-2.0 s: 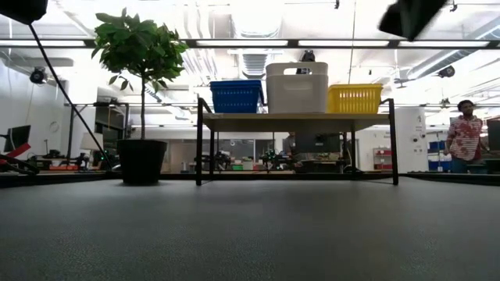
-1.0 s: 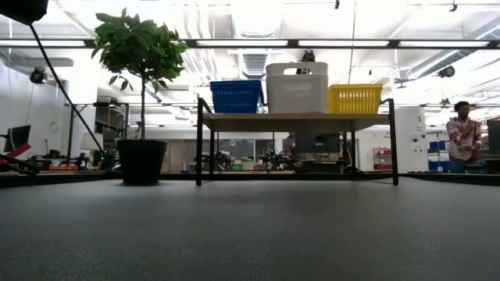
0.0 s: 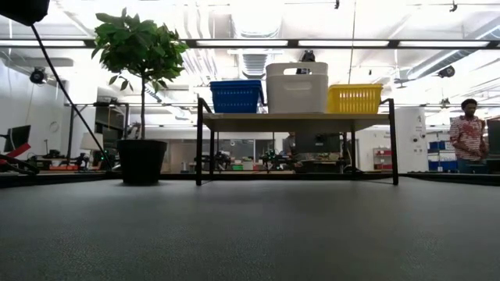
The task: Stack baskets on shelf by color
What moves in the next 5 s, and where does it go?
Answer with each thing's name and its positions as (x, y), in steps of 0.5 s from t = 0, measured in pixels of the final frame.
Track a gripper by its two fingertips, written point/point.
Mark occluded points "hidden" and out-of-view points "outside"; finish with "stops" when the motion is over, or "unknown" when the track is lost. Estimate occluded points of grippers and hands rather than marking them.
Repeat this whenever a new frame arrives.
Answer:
yellow slotted basket: hidden (491, 155) (449, 115) (379, 49) (340, 18) (347, 40) (354, 62) (357, 76) (357, 92) stops
right gripper: outside outside outside outside outside outside (352, 63)/(351, 60) (356, 70)/(355, 67) (357, 76)/(355, 72) (343, 48)/(341, 44) (330, 29)/(331, 24)

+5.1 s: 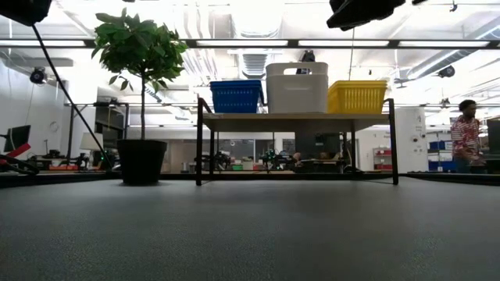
white plastic bin: hidden hidden hidden hidden hidden hidden (161, 148) (166, 155) (169, 159) stops
left gripper: outside outside outside outside outside outside (139, 131)/(143, 129) (150, 130)/(156, 127) (165, 98)/(178, 96) outside outside
right gripper: (328, 27)/(329, 21) (329, 28)/(329, 22) (331, 31)/(330, 25) (336, 37)/(334, 31) (342, 40)/(339, 34) (348, 44)/(345, 37) (358, 54)/(345, 34) (365, 58)/(346, 32) (352, 62)/(329, 42) (311, 59)/(273, 44) (266, 61)/(208, 52)

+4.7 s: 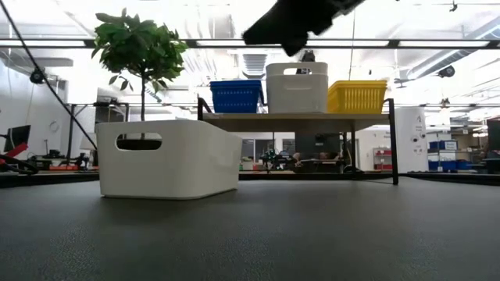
white plastic bin: (169, 159) (169, 159) (169, 159) (170, 159) (180, 140) (198, 110) (224, 70) (250, 30) (270, 12) (282, 26) (293, 41)
right gripper: (290, 55)/(244, 40) (250, 64)/(184, 59) (192, 101)/(168, 97) (135, 138)/(152, 135) (158, 110)/(172, 108) (184, 84)/(189, 81) outside outside outside outside (293, 23)/(292, 19)

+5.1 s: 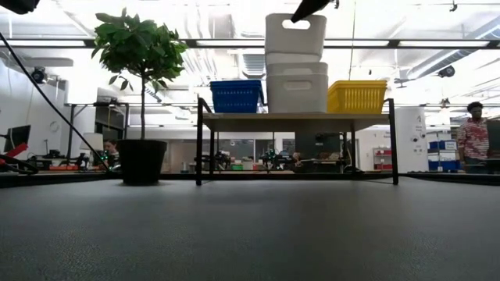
white plastic bin: (295, 44) (293, 53) (294, 58) (295, 60) (296, 64) (296, 71) (297, 77) stops
right gripper: (293, 23)/(292, 19) (291, 33)/(290, 29) (292, 39)/(290, 35) (293, 39)/(292, 35) (295, 40)/(294, 36) (299, 43)/(298, 39) (303, 46)/(302, 42) (309, 53)/(307, 50) (314, 61)/(312, 57) (302, 52)/(300, 49) (280, 47)/(279, 43)

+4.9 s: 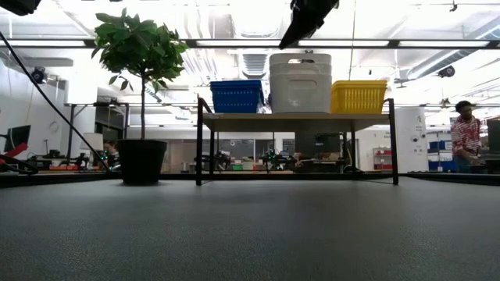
left gripper: outside outside (192, 0)/(187, 0) (216, 30)/(214, 25) (233, 66)/(236, 61) (227, 77)/(231, 70) (231, 82)/(234, 76) (232, 87)/(235, 81) stops
right gripper: (281, 50)/(280, 46) (277, 34)/(274, 30) (318, 26)/(300, 17) (351, 32)/(338, 22) (375, 33)/(366, 24) (380, 40)/(371, 32) stops

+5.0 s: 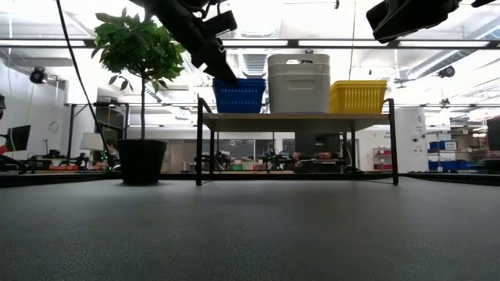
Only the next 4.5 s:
left gripper: (236, 87)/(237, 83) (236, 88)/(237, 83) (235, 88)/(237, 83) (235, 89)/(237, 84) (231, 59)/(232, 54) (227, 30)/(227, 25) (192, 20)/(191, 16) (172, 28)/(170, 23) (159, 32)/(156, 27) (148, 41)/(145, 35)
right gripper: (382, 43)/(373, 34) (382, 43)/(373, 34) (382, 43)/(373, 34) (382, 43)/(373, 34) (385, 36)/(377, 26) (388, 29)/(381, 18) (409, 26)/(402, 6) (434, 22)/(431, 18) (431, 30)/(427, 23) (420, 54)/(411, 30)

